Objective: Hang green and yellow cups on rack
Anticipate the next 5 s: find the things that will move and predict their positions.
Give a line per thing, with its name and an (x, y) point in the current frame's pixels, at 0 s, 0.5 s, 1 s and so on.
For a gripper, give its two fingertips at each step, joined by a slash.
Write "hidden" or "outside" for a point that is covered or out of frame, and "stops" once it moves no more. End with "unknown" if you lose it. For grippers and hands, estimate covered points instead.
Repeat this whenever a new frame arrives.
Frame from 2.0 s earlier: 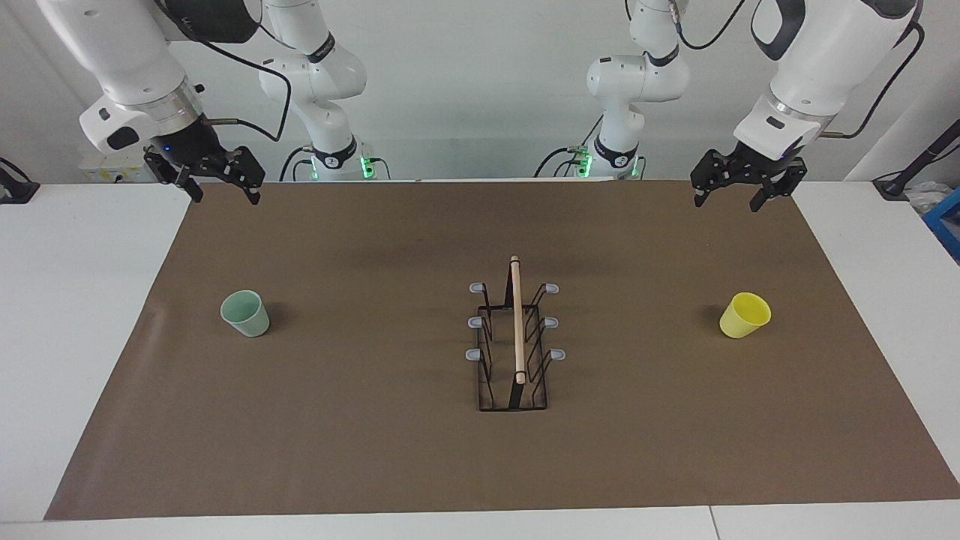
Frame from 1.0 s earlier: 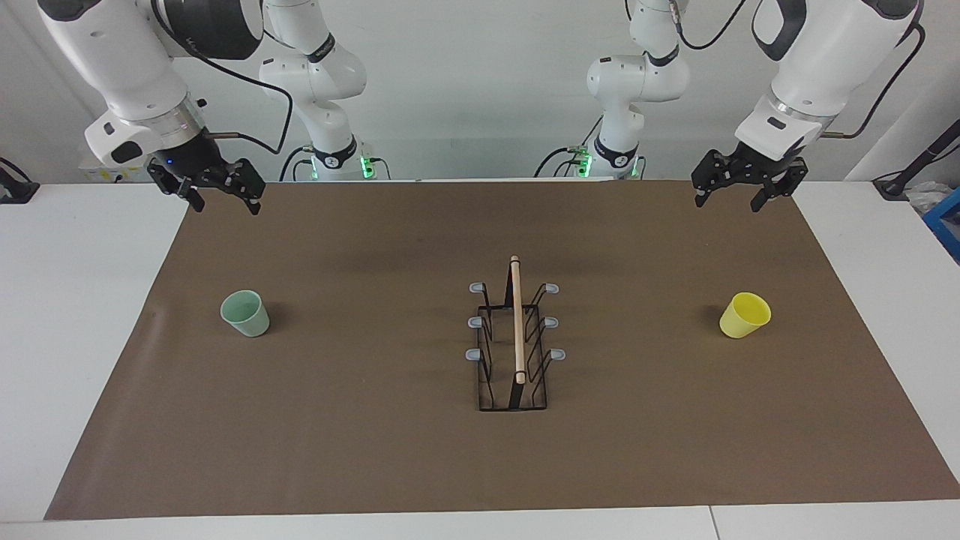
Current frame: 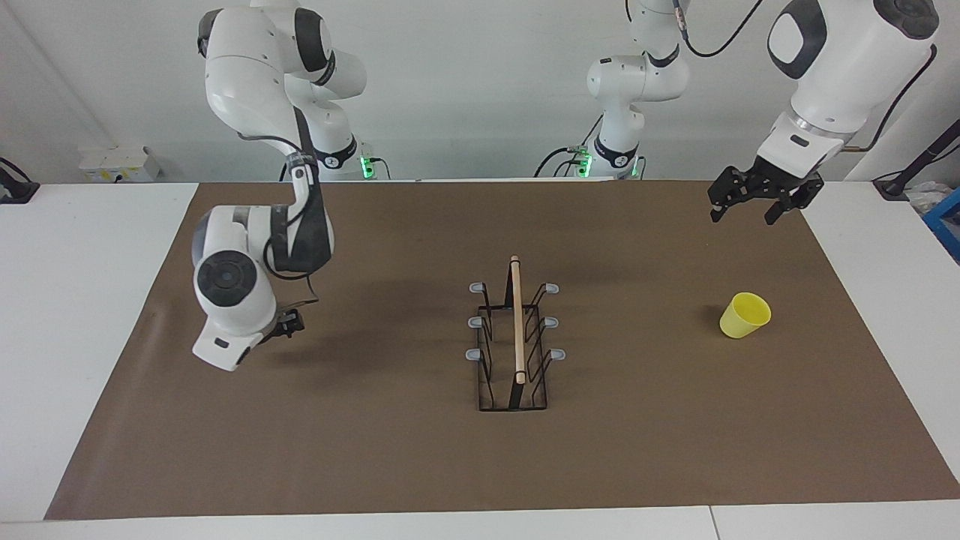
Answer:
green cup: hidden (245, 312) (245, 312) (238, 312) (235, 313) (243, 307) (281, 296) (320, 296) (359, 293) (413, 276) (439, 268)
robot's left gripper: (723, 232)/(771, 233) (756, 277)/(798, 274) (792, 313)/(825, 302) (808, 332)/(819, 309) (800, 346)/(790, 312) (789, 337)/(774, 302) (775, 330)/(748, 298) (768, 331)/(739, 300) (755, 338)/(726, 307) (748, 338)/(727, 316) (757, 334)/(734, 311)
robot's right gripper: (248, 355)/(294, 337) (248, 353)/(276, 319) (247, 337)/(265, 301) (232, 342)/(247, 306) (231, 337)/(241, 312) (236, 333)/(256, 310) (268, 310)/(294, 289) (310, 316)/(340, 294) (354, 320)/(383, 294) (416, 305)/(445, 279) (455, 289)/(481, 264)

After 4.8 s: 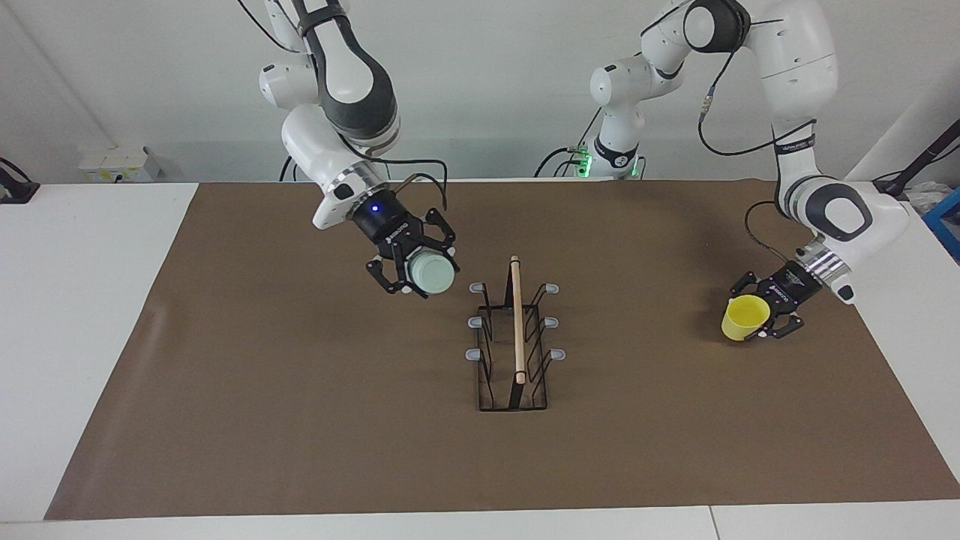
green cup: (429, 270) (460, 264) (474, 264) (477, 270) (478, 279) (477, 285) (476, 295) stops
yellow cup: (744, 316) (720, 291) (679, 274) (640, 270) (606, 282) (583, 295) (585, 301) (585, 303) (574, 293) (567, 287) (553, 292)
robot's left gripper: (755, 339)/(732, 316) (733, 317)/(713, 294) (686, 299)/(676, 275) (639, 294)/(645, 273) (599, 299)/(615, 282) (579, 317)/(603, 307) (579, 321)/(605, 312) (583, 323)/(608, 312) (572, 311)/(594, 298) (566, 305)/(589, 291) (550, 299)/(582, 282)
robot's right gripper: (444, 292)/(472, 267) (466, 287)/(490, 262) (479, 281)/(500, 255) (480, 286)/(500, 260) (482, 295)/(502, 270) (481, 304)/(501, 280) (472, 306)/(500, 272) (420, 304)/(457, 275) (344, 320)/(385, 296) (275, 337)/(311, 314) (232, 344)/(268, 317)

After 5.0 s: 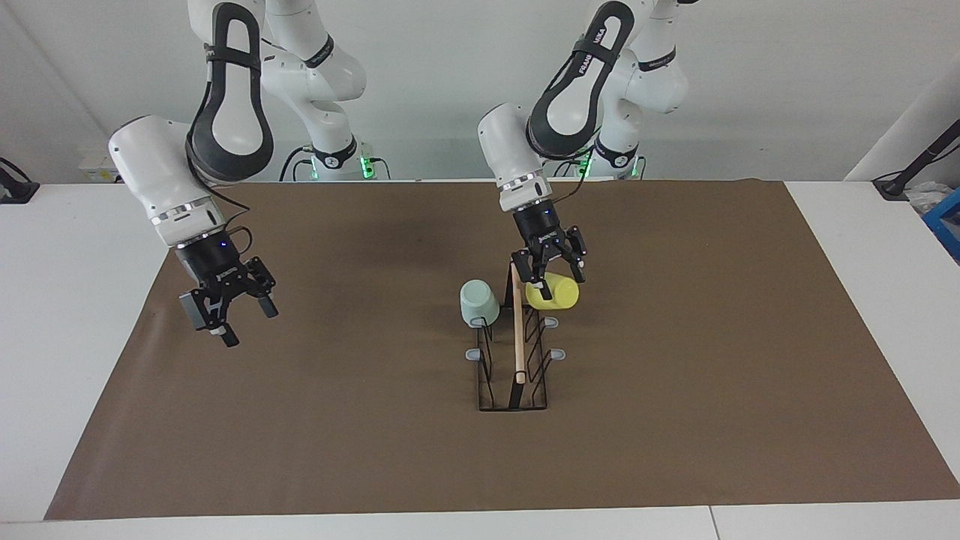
robot's left gripper: (549, 299)/(582, 281) (557, 302)/(594, 284) (596, 312)/(637, 293) (634, 308)/(680, 299) (677, 273)/(726, 273) (699, 244)/(748, 246) (709, 238)/(757, 240) (714, 234)/(764, 236) (711, 224)/(761, 227) (710, 203)/(762, 206) (706, 199)/(758, 202)
robot's right gripper: (227, 344)/(264, 317) (193, 342)/(238, 315) (194, 322)/(249, 303) (212, 265)/(267, 263) (195, 207)/(249, 210) (196, 207)/(249, 211) (194, 195)/(247, 198) stops

